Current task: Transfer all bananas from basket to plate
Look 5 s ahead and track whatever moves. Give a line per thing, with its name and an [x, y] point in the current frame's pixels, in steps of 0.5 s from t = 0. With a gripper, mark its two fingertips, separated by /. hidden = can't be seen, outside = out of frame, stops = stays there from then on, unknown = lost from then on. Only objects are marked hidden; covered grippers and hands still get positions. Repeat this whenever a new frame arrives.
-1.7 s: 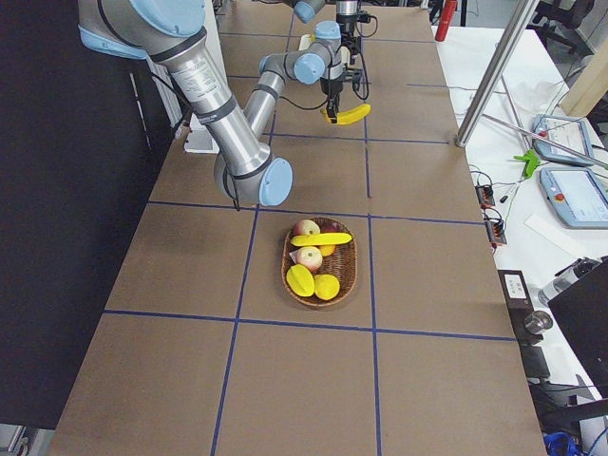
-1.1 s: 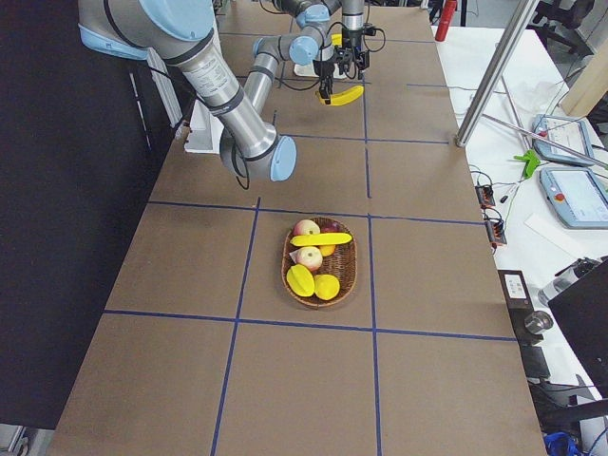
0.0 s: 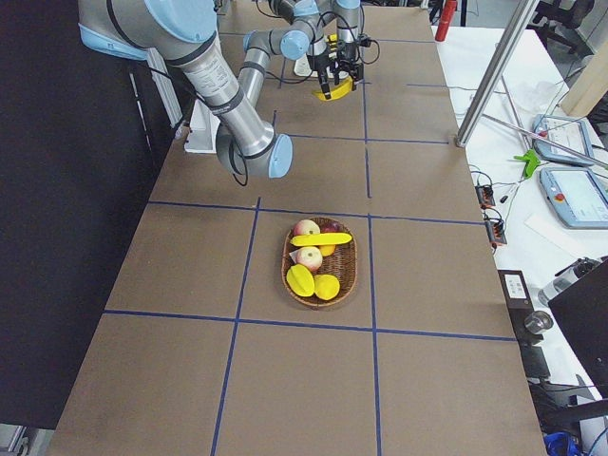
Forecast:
curved yellow banana: [335, 91] [334, 91] [333, 89] [333, 81] [333, 74] [332, 61] [330, 47] [331, 50] stops
robot's left gripper: [337, 85]/[353, 90] [342, 89]/[349, 92] [343, 89]/[349, 91] [342, 87]/[348, 89] [346, 74]/[351, 76] [340, 52]/[343, 55] [335, 42]/[337, 45] [338, 37]/[342, 42] [340, 24]/[346, 29] stops
robot's right gripper: [327, 93]/[329, 98] [326, 93]/[327, 99] [325, 91]/[326, 98] [320, 86]/[324, 100] [327, 92]/[331, 108] [339, 123]/[347, 138] [343, 153]/[355, 169] [341, 162]/[353, 179] [335, 169]/[347, 187] [318, 204]/[329, 223] [319, 226]/[323, 243]

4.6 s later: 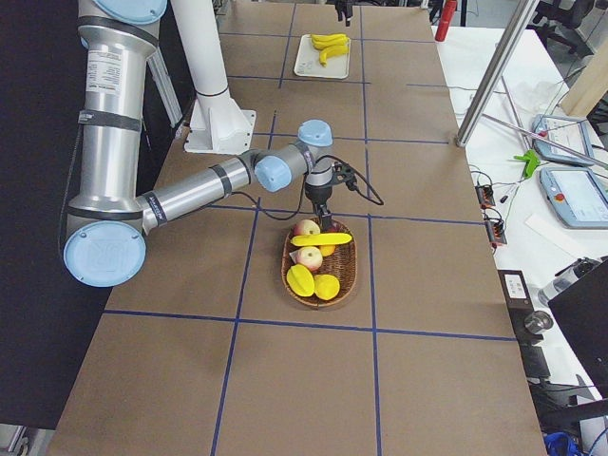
straight yellow banana: [322, 239] [322, 239] [322, 239] [322, 237] [321, 224] [325, 190] [330, 152] [333, 119] [330, 97] [329, 85] [329, 84]
robot's left gripper: [340, 22]/[347, 27] [340, 22]/[347, 27] [340, 22]/[347, 27] [340, 22]/[347, 27] [340, 22]/[347, 27] [342, 22]/[348, 27] [346, 32]/[352, 33] [343, 51]/[352, 49] [335, 71]/[345, 69] [332, 85]/[344, 81] [334, 88]/[343, 86]
robot's right gripper: [317, 210]/[325, 229] [319, 228]/[322, 245] [317, 231]/[318, 246] [314, 233]/[315, 245] [313, 222]/[314, 232] [320, 187]/[322, 196] [329, 151]/[330, 160] [324, 116]/[327, 124] [323, 94]/[326, 102] [320, 83]/[322, 91] [318, 82]/[320, 90]

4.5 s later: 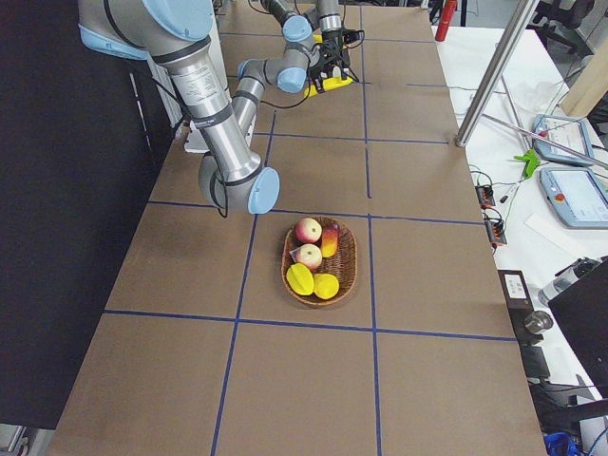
straight yellow banana: [329, 85] [329, 84] [329, 83] [329, 83] hidden hidden [326, 63] [326, 68] stops
robot's left gripper: [332, 84]/[344, 81] [334, 88]/[344, 86] [338, 88]/[343, 87] [341, 86]/[346, 85] [348, 70]/[352, 70] [337, 58]/[340, 60] [333, 51]/[337, 55] [340, 23]/[341, 30] outside/[338, 6] outside outside
robot's right gripper: [320, 83]/[322, 91] [318, 82]/[320, 90] [317, 80]/[320, 90] [319, 72]/[324, 93] [331, 89]/[334, 110] [337, 126]/[344, 145] [342, 158]/[353, 176] [344, 182]/[359, 201] [337, 214]/[353, 237] [321, 254]/[334, 283] [317, 275]/[323, 307]

